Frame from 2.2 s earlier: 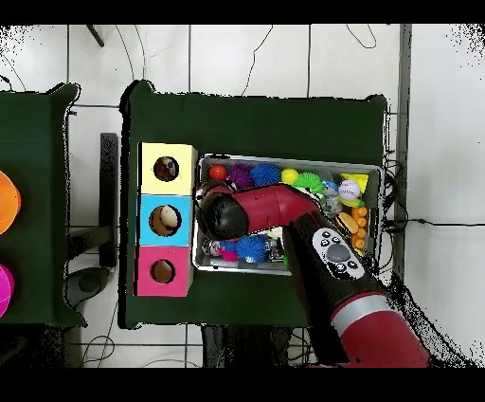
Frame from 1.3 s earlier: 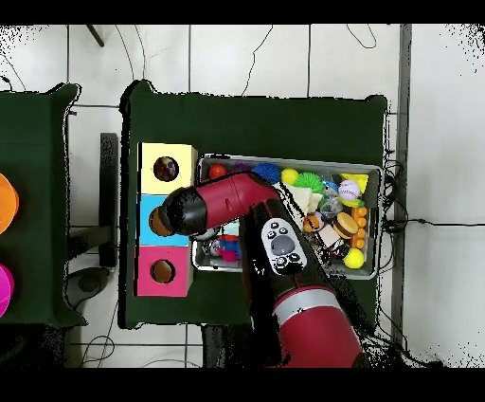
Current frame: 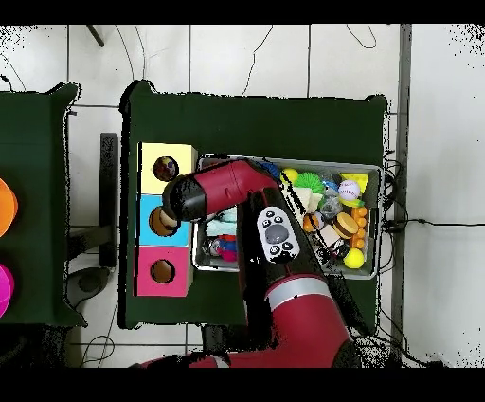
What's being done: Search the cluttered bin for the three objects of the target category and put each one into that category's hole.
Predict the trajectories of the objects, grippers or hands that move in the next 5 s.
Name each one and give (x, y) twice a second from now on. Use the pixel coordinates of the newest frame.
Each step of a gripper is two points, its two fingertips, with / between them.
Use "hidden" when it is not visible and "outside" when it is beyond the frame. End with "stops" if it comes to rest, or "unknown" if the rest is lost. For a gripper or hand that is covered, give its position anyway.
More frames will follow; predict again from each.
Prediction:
gripper: (203, 192)/(217, 187) (209, 190)/(222, 185) (213, 192)/(227, 187) (212, 197)/(225, 193) (213, 211)/(226, 207) (221, 219)/(221, 219) (221, 219)/(221, 219) (224, 216)/(224, 216) (242, 210)/(242, 210) (236, 203)/(236, 203) (216, 199)/(216, 199)

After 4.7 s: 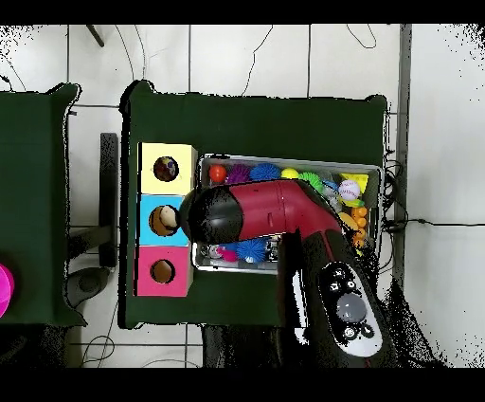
small multicolored toy: hidden hidden hidden hidden hidden hidden (160, 177) (164, 164) (167, 164) (170, 168) (170, 169)
gripper: (225, 200)/(225, 200) (204, 196)/(204, 196) (188, 194)/(188, 194) (168, 193)/(168, 193) (149, 193)/(149, 193) (146, 191)/(146, 191) (154, 176)/(154, 176) (157, 167)/(157, 167) (163, 169)/(163, 169) (168, 177)/(168, 177) (169, 186)/(169, 186)

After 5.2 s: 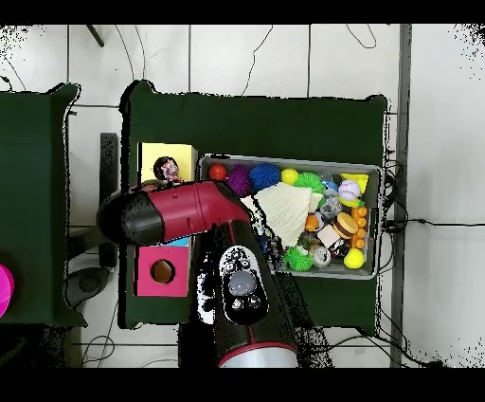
small multicolored toy: (169, 169) (168, 167) (165, 161) (169, 158) (167, 165) (167, 167) (167, 167) hidden (167, 167) hidden hidden
gripper: (167, 185)/(167, 185) (157, 167)/(157, 167) (151, 147)/(151, 147) (171, 151)/(171, 151) (186, 166)/(186, 166) (182, 166)/(182, 166) (178, 158)/(178, 158) stops

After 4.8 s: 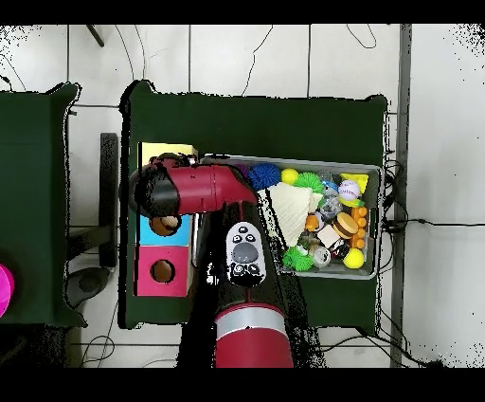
gripper: (181, 157)/(181, 157) (179, 162)/(179, 162) (170, 168)/(170, 168) (163, 167)/(163, 167) (169, 172)/(169, 172) (173, 173)/(173, 173) (174, 166)/(174, 166) (175, 164)/(175, 164) (169, 165)/(180, 163) stops

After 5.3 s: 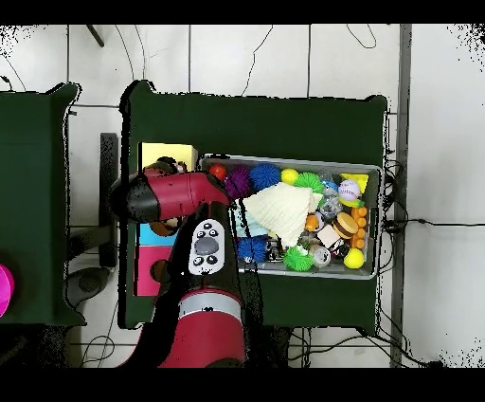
gripper: (175, 164)/(175, 164) (175, 164)/(175, 164) (176, 163)/(176, 163) (170, 165)/(176, 164) (164, 167)/(177, 164) (164, 167)/(177, 164) (171, 165)/(171, 165) (173, 165)/(173, 165) (181, 160)/(181, 160) (201, 151)/(201, 151) (212, 167)/(212, 167)

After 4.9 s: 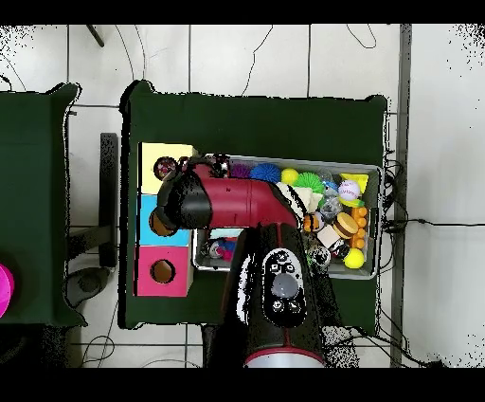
light blue cloth: (239, 222) hidden (239, 222) (239, 222) (239, 222) (239, 222) (239, 222) (239, 222) (239, 221) (233, 207) (232, 206)
gripper: (211, 159)/(211, 159) (210, 185)/(210, 185) (214, 204)/(214, 204) (247, 204)/(247, 204) (262, 215)/(262, 215) (248, 228)/(248, 228) (238, 236)/(238, 236) (241, 236)/(241, 236) (246, 226)/(246, 226) (245, 195)/(245, 195) (251, 193)/(251, 193)

